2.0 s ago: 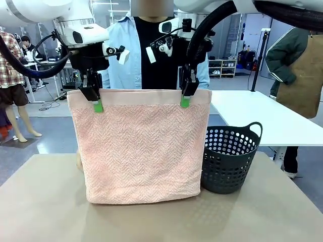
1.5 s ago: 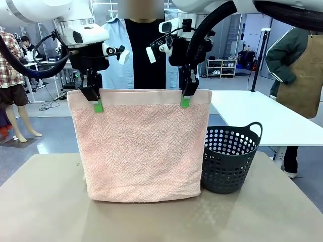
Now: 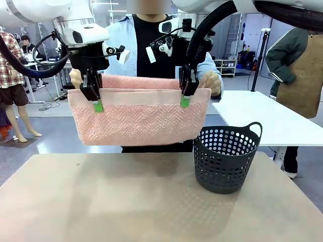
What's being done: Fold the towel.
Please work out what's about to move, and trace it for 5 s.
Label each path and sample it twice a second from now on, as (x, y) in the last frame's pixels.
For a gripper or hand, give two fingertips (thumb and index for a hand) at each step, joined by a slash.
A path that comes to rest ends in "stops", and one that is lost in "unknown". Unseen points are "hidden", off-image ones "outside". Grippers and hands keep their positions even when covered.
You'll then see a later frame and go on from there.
pink towel: (141, 112) (140, 125) (140, 123) (140, 122) (140, 122) (141, 121) (141, 120) (140, 118) (139, 115) (140, 110) (135, 122)
hand on the left: (83, 74)/(83, 78) (71, 91)/(69, 101) (74, 91)/(74, 101) (76, 90)/(78, 100) (75, 89)/(79, 99) (74, 88)/(79, 98) (74, 86)/(80, 96) (73, 84)/(80, 94) (79, 83)/(82, 93) (95, 86)/(91, 96) (93, 104)/(89, 112)
hand on the right: (201, 82)/(204, 86) (206, 89)/(208, 100) (207, 89)/(203, 99) (206, 88)/(200, 98) (205, 88)/(200, 97) (204, 88)/(199, 97) (207, 87)/(199, 95) (206, 86)/(197, 94) (198, 87)/(190, 94) (195, 88)/(185, 99) (184, 105)/(178, 114)
robot's left gripper: (100, 111)/(101, 110) (100, 111)/(101, 110) (100, 111)/(101, 110) (100, 111)/(101, 110) (99, 112)/(102, 108) (97, 109)/(103, 99) (95, 93)/(102, 82) (63, 44)/(66, 38) (2, 46)/outside outside outside
robot's right gripper: (184, 106)/(184, 106) (184, 106)/(184, 106) (184, 106)/(184, 106) (184, 106)/(184, 106) (183, 105)/(184, 107) (183, 95)/(188, 107) (187, 78)/(191, 89) (226, 46)/(228, 52) (278, 43)/(276, 46) outside outside

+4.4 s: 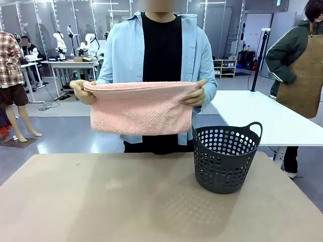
pink towel: (141, 108) (136, 120) (130, 132) (127, 148) (132, 173) (146, 171) (150, 171) (146, 181) (144, 187) stops
hand on the left: (95, 83)/(91, 93) (94, 101)/(90, 109) (92, 119)/(88, 125) (93, 139)/(88, 143) (112, 162)/(102, 163) (156, 154)/(151, 163) (153, 159)/(146, 167) (140, 169)/(131, 174) (139, 164)/(132, 168) (140, 142)/(139, 146) (147, 142)/(146, 145)
hand on the right: (197, 85)/(186, 96) (186, 102)/(180, 111) (175, 119)/(173, 126) (165, 139)/(170, 146) (163, 168)/(176, 177) (164, 168)/(173, 175) (163, 160)/(173, 170) (157, 166)/(169, 176) (168, 164)/(175, 171) (187, 150)/(189, 153) (198, 145)/(200, 150)

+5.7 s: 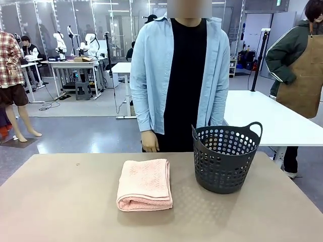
pink towel: (144, 185) (144, 185) (144, 185) (144, 185) (144, 185) (144, 185) (144, 185) (144, 185) (146, 185) (149, 184) (151, 184)
black perforated basket: (226, 158) (226, 158) (226, 158) (226, 158) (226, 158) (226, 158) (221, 153) (234, 123) (245, 103) (247, 98) (249, 95)
hand on the left: (158, 150)/(154, 153) (148, 149)/(145, 153) (150, 149)/(147, 153) (149, 149)/(146, 153) (149, 149)/(146, 153) (154, 149)/(152, 153) (175, 134)/(174, 144) (205, 112)/(211, 124) (222, 102)/(229, 112) (228, 103)/(229, 110) (229, 105)/(227, 110)
hand on the right: (211, 143)/(213, 149) (213, 144)/(214, 150) (212, 144)/(215, 150) (212, 144)/(215, 150) (212, 144)/(215, 150) (212, 131)/(216, 140) (221, 128)/(226, 131) (225, 108)/(229, 111) (227, 95)/(230, 96) (230, 92)/(233, 90) (232, 91)/(236, 85)
robot's left gripper: outside (39, 117)/(27, 129) (60, 146)/(46, 159) (63, 148)/(50, 161) (63, 148)/(50, 161) (88, 157)/(76, 172) (108, 162)/(96, 177) (117, 168)/(107, 183) (125, 171)/(115, 186) (131, 180)/(129, 182) (134, 177)/(132, 182)

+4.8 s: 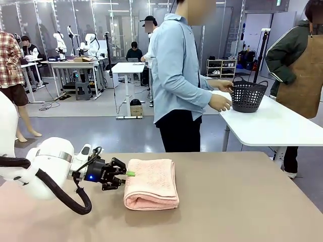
pink towel: (151, 184) (152, 184) (152, 184) (137, 184) (101, 186) (63, 189) (40, 192) (37, 193) stops
hand on the left: (231, 103)/(229, 109) (228, 107)/(225, 111) (222, 113)/(219, 117) (210, 124)/(207, 129) (205, 130)/(200, 135) (199, 135)/(193, 140) (192, 137)/(186, 141) (193, 138)/(186, 143) (195, 140)/(188, 145) (193, 145)/(185, 149) (196, 144)/(189, 149)
hand on the right: (232, 91)/(236, 87) (234, 81)/(238, 75) (230, 54)/(234, 53) (218, 32)/(222, 33) (206, 27)/(210, 25) (199, 26)/(201, 21) outside outside outside (196, 126)/(193, 131) outside
robot's left gripper: (134, 176)/(131, 183) (134, 179)/(133, 180) (134, 179)/(134, 181) (134, 179)/(133, 180) (103, 175)/(102, 177) (45, 181)/(45, 182) (16, 186)/(15, 187) (19, 182)/(16, 191) (15, 176)/(11, 184) (7, 169)/outside (5, 169)/outside

